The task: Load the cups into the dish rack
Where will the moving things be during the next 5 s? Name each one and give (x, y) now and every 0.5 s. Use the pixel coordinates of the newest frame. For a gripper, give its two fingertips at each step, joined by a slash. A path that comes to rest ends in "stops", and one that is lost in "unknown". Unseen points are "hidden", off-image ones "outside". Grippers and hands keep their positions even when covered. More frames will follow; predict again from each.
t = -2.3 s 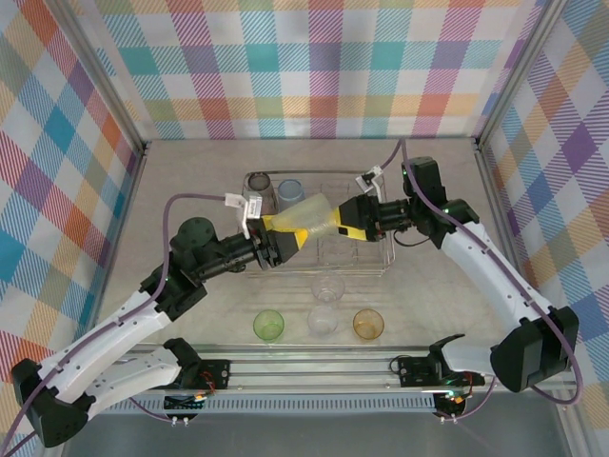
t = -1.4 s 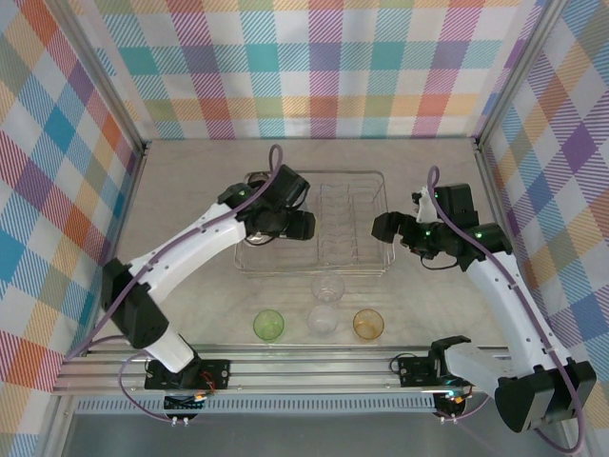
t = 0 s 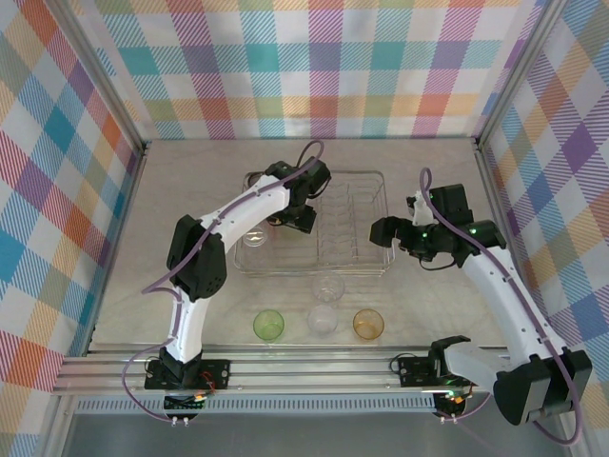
clear faceted cup: (327, 288) (327, 288) (327, 288) (327, 288) (327, 288) (327, 288) (326, 285) (319, 263) (319, 246) (321, 230) (318, 223)
robot's left gripper: (279, 220)/(300, 227) (277, 218)/(306, 228) (277, 218)/(309, 228) (276, 220)/(309, 231) (275, 224)/(308, 234) (258, 229)/(294, 233) (248, 234)/(284, 236) (252, 225)/(283, 227) (285, 225)/(305, 239) (300, 225)/(315, 242) (310, 226)/(322, 241)
robot's right gripper: (372, 237)/(400, 246) (370, 243)/(393, 251) (359, 269)/(378, 270) (345, 287)/(364, 286) (335, 284)/(350, 281) (334, 284)/(342, 282) (340, 281)/(340, 281) (334, 263)/(334, 263) (347, 228)/(347, 228) (343, 223)/(343, 223) (336, 225)/(336, 225)

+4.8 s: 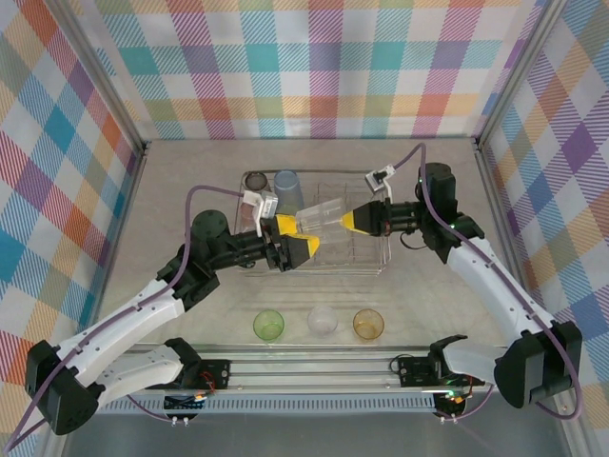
clear faceted cup: (322, 221) (318, 221) (309, 220) (301, 226) (296, 235) (293, 244) (293, 250) stops
robot's left gripper: (306, 225)/(319, 241) (318, 225)/(328, 236) (316, 230)/(327, 239) (283, 224)/(306, 225) (287, 241)/(310, 245) (282, 244)/(306, 249) (280, 254)/(303, 260) (277, 252)/(305, 261) (277, 247)/(310, 257) (281, 245)/(315, 254) (279, 242)/(314, 252)
robot's right gripper: (341, 223)/(341, 223) (334, 226)/(334, 226) (331, 227)/(334, 232) (356, 246)/(378, 250) (365, 250)/(388, 252) (366, 254)/(388, 256) (364, 255)/(387, 257) (364, 256)/(388, 258) (368, 259)/(389, 261) (377, 276)/(394, 279) (367, 295)/(384, 295)

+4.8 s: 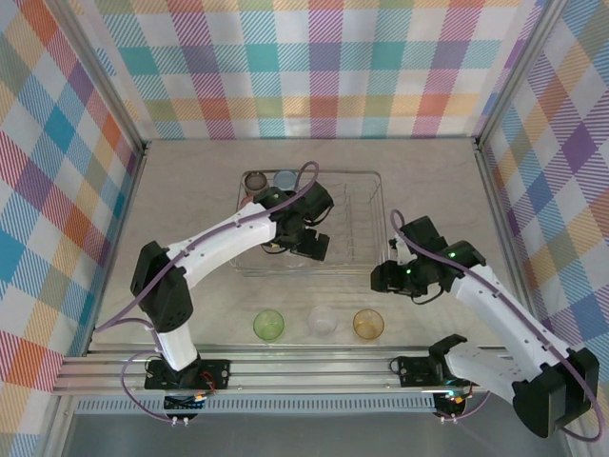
robot's left gripper: (281, 243)/(316, 253) (263, 233)/(299, 242) (240, 219)/(278, 219) (245, 232)/(282, 230) (240, 236)/(277, 233) (251, 214)/(289, 213) (249, 198)/(285, 196) (254, 207)/(289, 204) (256, 209)/(291, 205) (238, 207)/(274, 203) (201, 257)/(234, 245)
robot's right gripper: (374, 286)/(390, 288) (364, 292)/(381, 292) (361, 291)/(377, 291) (361, 290)/(377, 290) (361, 290)/(377, 290) (362, 289)/(377, 289) (362, 289)/(378, 289) (362, 289)/(378, 289) (361, 288)/(377, 288) (341, 297)/(356, 295) (293, 314)/(307, 307)

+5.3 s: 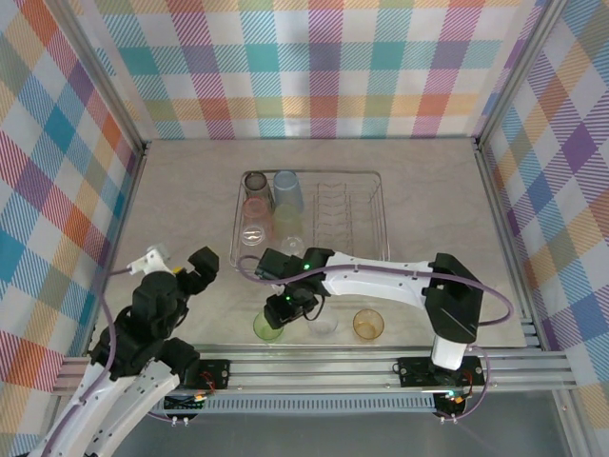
green translucent cup: (268, 325) (268, 325) (267, 326) (281, 312) (320, 260) (329, 235) (330, 230) (330, 229) (327, 228) (324, 227) (313, 224)
robot's left gripper: (182, 267)/(209, 249) (175, 276)/(198, 256) (177, 277)/(199, 257) (180, 277)/(203, 257) (246, 238)/(267, 235) (306, 231)/(314, 249) (312, 230)/(321, 249) (297, 221)/(316, 238) (314, 226)/(327, 244) (318, 226)/(327, 240) (318, 228)/(326, 237)
robot's right gripper: (275, 323)/(289, 315) (273, 325)/(285, 318) (278, 321)/(283, 318) (288, 315)/(288, 315) (343, 254)/(343, 254) (342, 235)/(342, 235) (342, 231)/(342, 231) (344, 231)/(344, 231) (342, 231)/(342, 231) (336, 232)/(336, 232) (334, 231)/(337, 234)

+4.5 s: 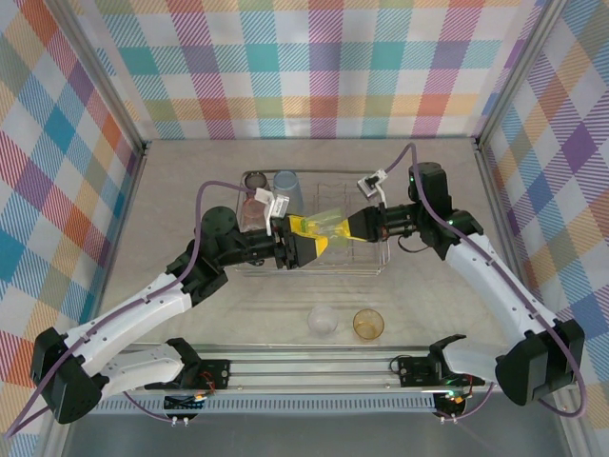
clear faceted cup: hidden hidden hidden (293, 250) (293, 250) (287, 255) (275, 261) (265, 265) (262, 267) stops
green translucent cup: (324, 227) (313, 224) (303, 222) (295, 223) (291, 229) (289, 231) (287, 231) (286, 230) (285, 230) hidden hidden
wire dish rack: (310, 222) (310, 222) (310, 222) (310, 222) (310, 222) (305, 226) (295, 231) (286, 237) (283, 240) stops
smoky gray cup: (258, 189) (258, 189) (258, 189) (258, 189) (258, 189) (253, 191) (245, 195) (236, 199) (233, 201) stops
blue translucent cup: (288, 191) (288, 191) (288, 191) (288, 191) (288, 191) (284, 194) (275, 197) (267, 202) (264, 205) hidden hidden
robot's left gripper: (318, 226)/(327, 240) (318, 228)/(326, 237) (299, 230)/(314, 235) (281, 229)/(300, 231) (280, 235)/(300, 238) (277, 232)/(298, 233) (275, 234)/(297, 233) (273, 236)/(295, 236) stops
robot's right gripper: (336, 232)/(336, 232) (334, 231)/(337, 234) (350, 229)/(363, 233) (384, 234)/(393, 235) (386, 232)/(387, 232) (380, 236)/(380, 236) (368, 246)/(368, 246) (360, 253)/(360, 253) (358, 257)/(358, 257) (355, 269)/(367, 265) (355, 272)/(360, 272)

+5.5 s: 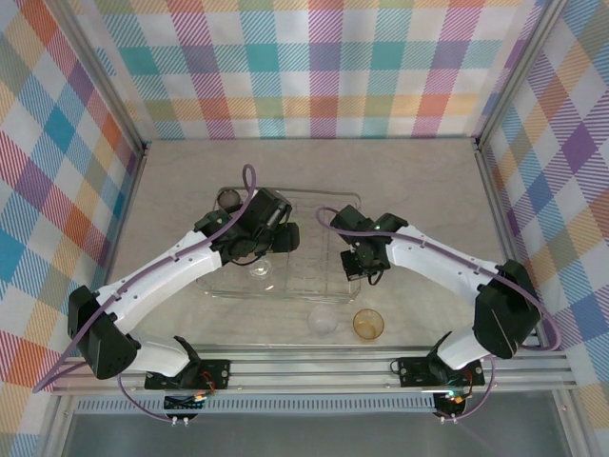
clear faceted cup: (261, 271) (261, 285) (262, 296) stops
wire dish rack: (282, 244) (278, 255) (275, 264) stops
smoky gray cup: (232, 207) (221, 223) (211, 236) stops
robot's left gripper: (269, 237)/(291, 236) (268, 239)/(290, 238) (278, 231)/(301, 230) (304, 223)/(325, 224) (310, 221)/(331, 224) (309, 223)/(329, 227) (306, 224)/(325, 229) (298, 221)/(328, 230) (304, 213)/(336, 223) (280, 212)/(317, 220) (244, 223)/(280, 224)
robot's right gripper: (358, 271)/(359, 271) (357, 267)/(358, 266) (353, 272)/(358, 271) (354, 268)/(372, 264) (370, 264)/(389, 261) (373, 267)/(392, 264) (372, 271)/(396, 267) (373, 274)/(400, 269) (373, 274)/(395, 270) (359, 305)/(377, 299) (334, 325)/(349, 319)

